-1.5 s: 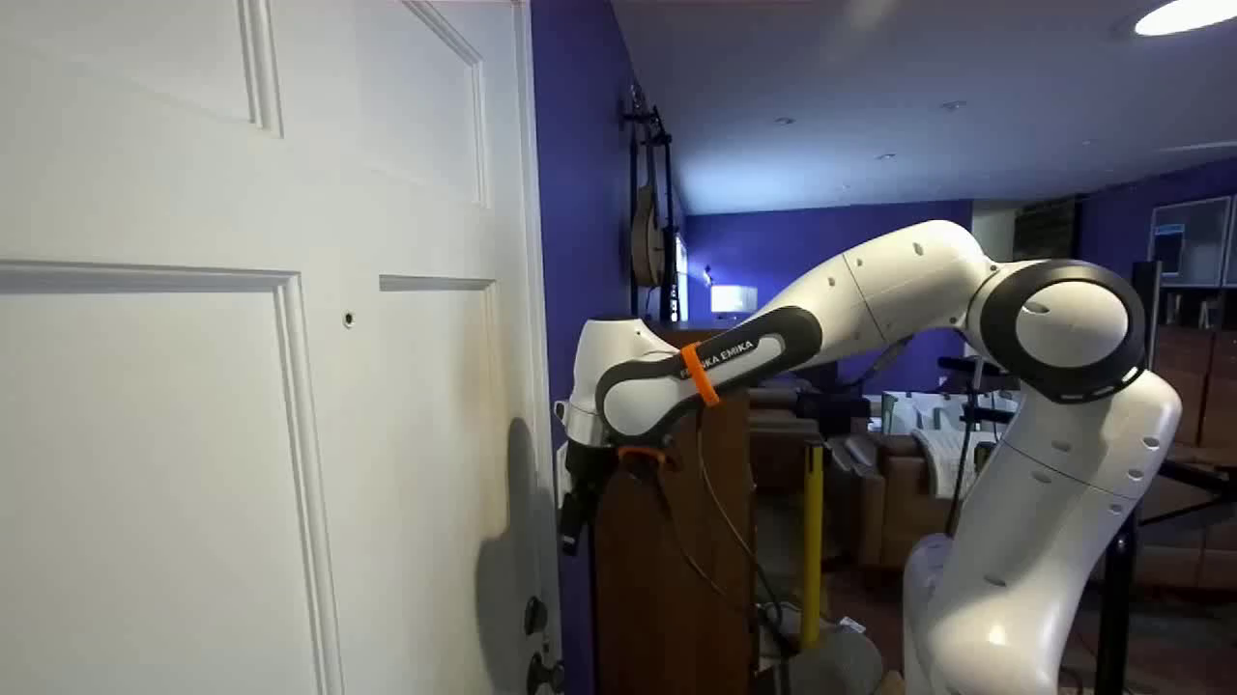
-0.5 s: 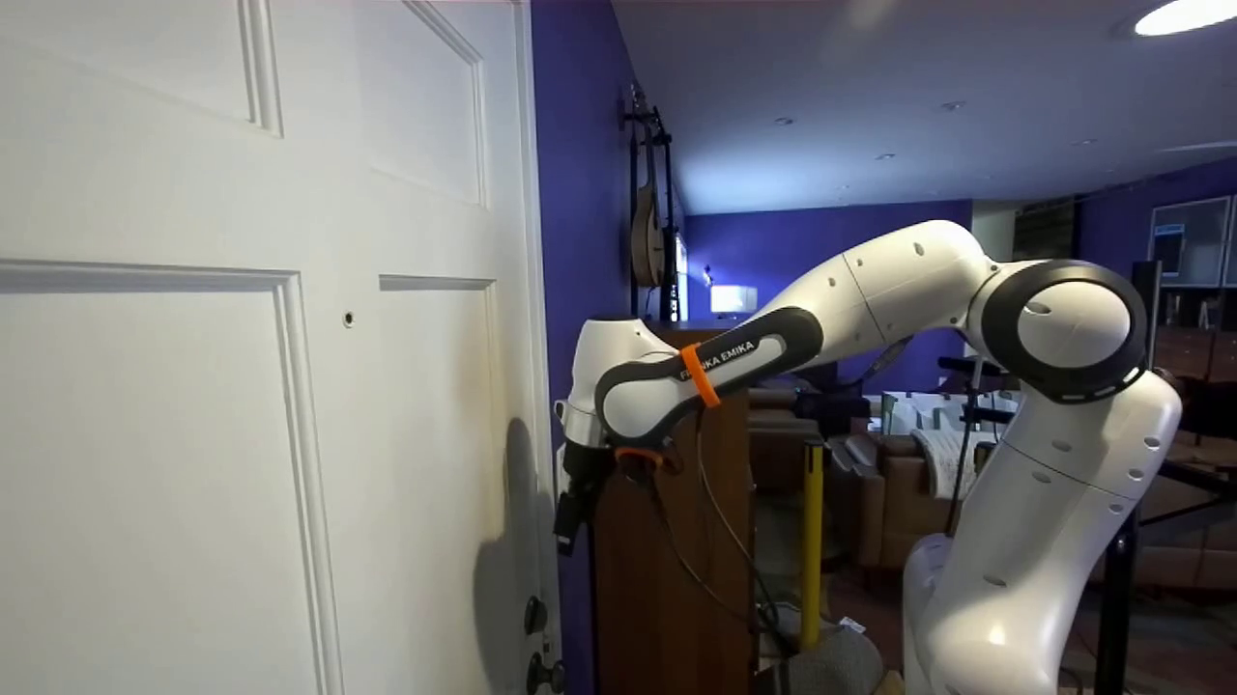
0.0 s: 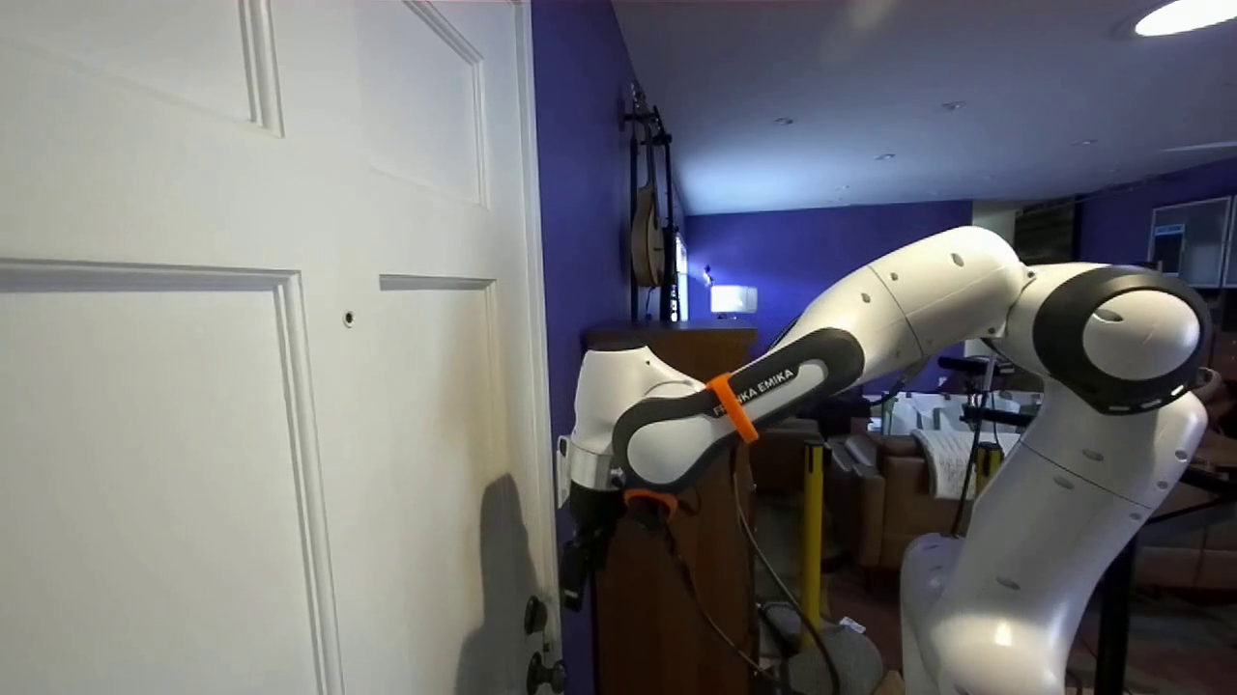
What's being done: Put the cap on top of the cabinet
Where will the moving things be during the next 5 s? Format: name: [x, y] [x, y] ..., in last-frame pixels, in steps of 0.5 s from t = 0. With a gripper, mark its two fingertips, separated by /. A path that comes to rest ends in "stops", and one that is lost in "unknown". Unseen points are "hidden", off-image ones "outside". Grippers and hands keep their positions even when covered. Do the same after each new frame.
gripper: [597, 567]/[573, 604] [598, 570]/[575, 607] [598, 598]/[577, 643] [574, 670]/outside outside outside outside outside outside outside outside

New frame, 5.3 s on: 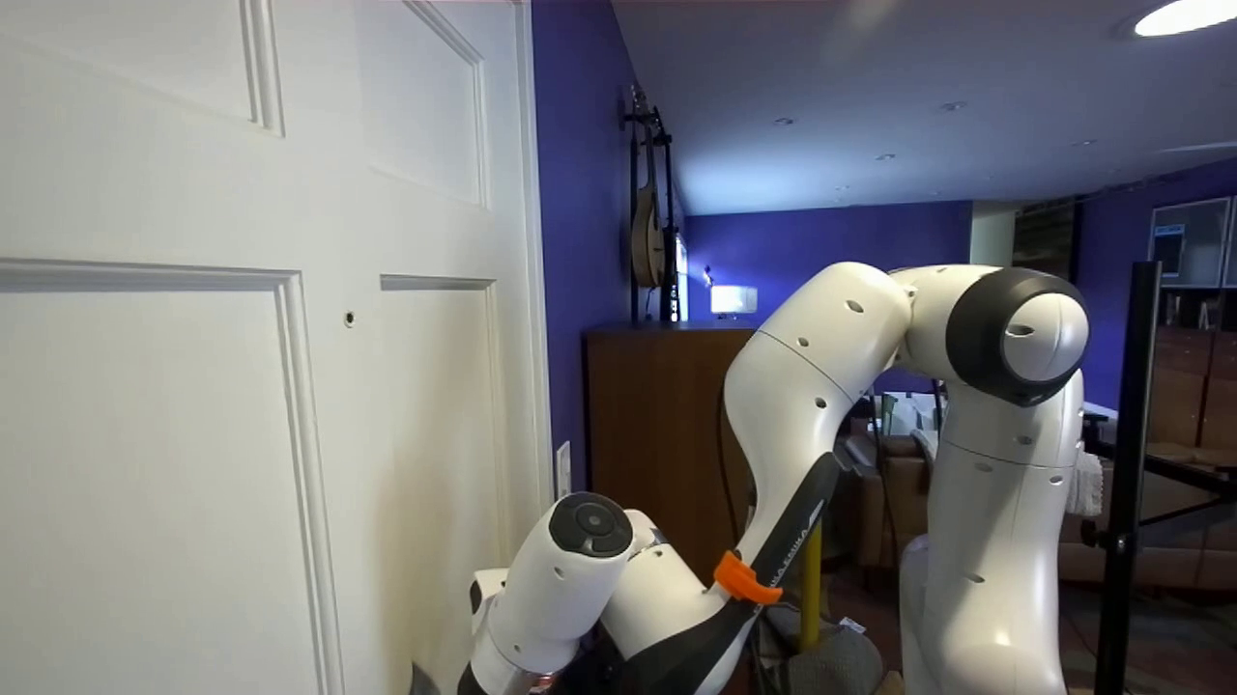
dark baseball cap: hidden hidden hidden hidden hidden hidden hidden hidden [482, 683] [516, 668] [522, 662]
gripper: outside outside outside outside outside outside outside outside [495, 650]/[494, 652] [526, 589]/[525, 591] [528, 591]/[527, 593]

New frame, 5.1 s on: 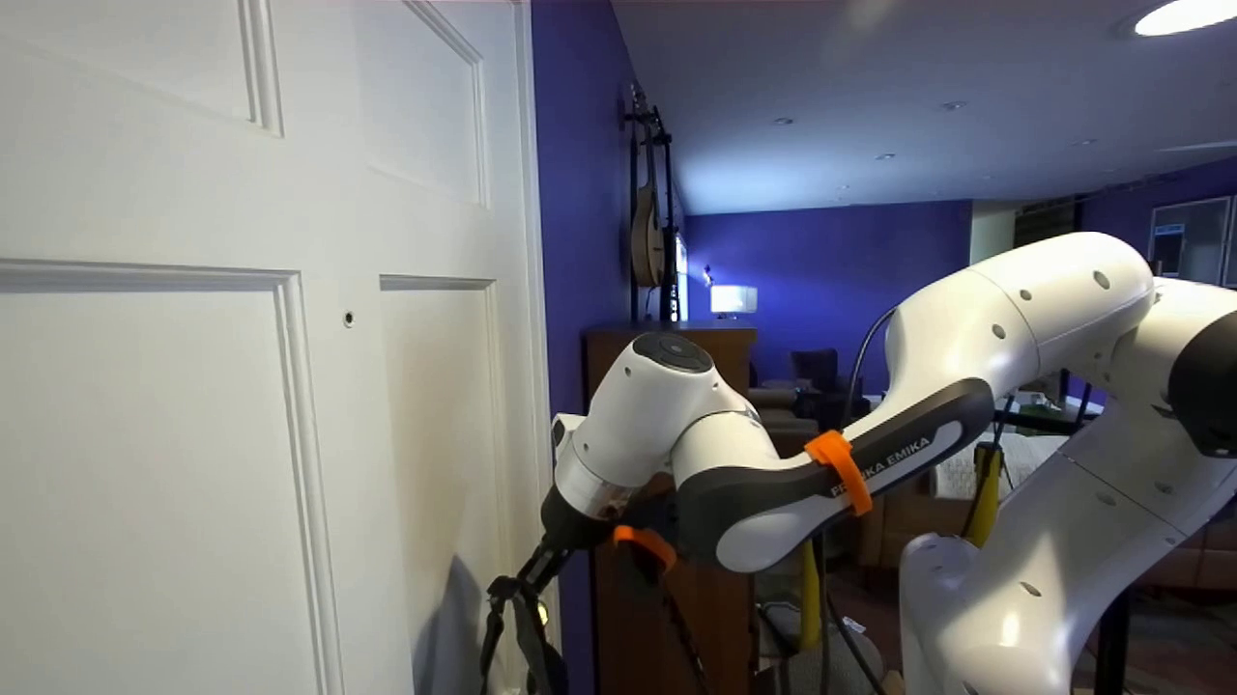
dark baseball cap: [522, 662] [530, 601] [570, 517] [604, 486] [634, 459] [634, 446] [635, 397] [645, 366] [655, 351] [660, 356] [666, 367]
gripper: [528, 591]/[527, 592] [546, 515]/[545, 516] [581, 448]/[580, 448] [623, 407]/[622, 407] [635, 393]/[634, 393] [639, 382]/[638, 382] [640, 325]/[639, 324] [651, 288]/[650, 287] [670, 279]/[669, 278] [668, 280]/[668, 279] [675, 304]/[675, 303]

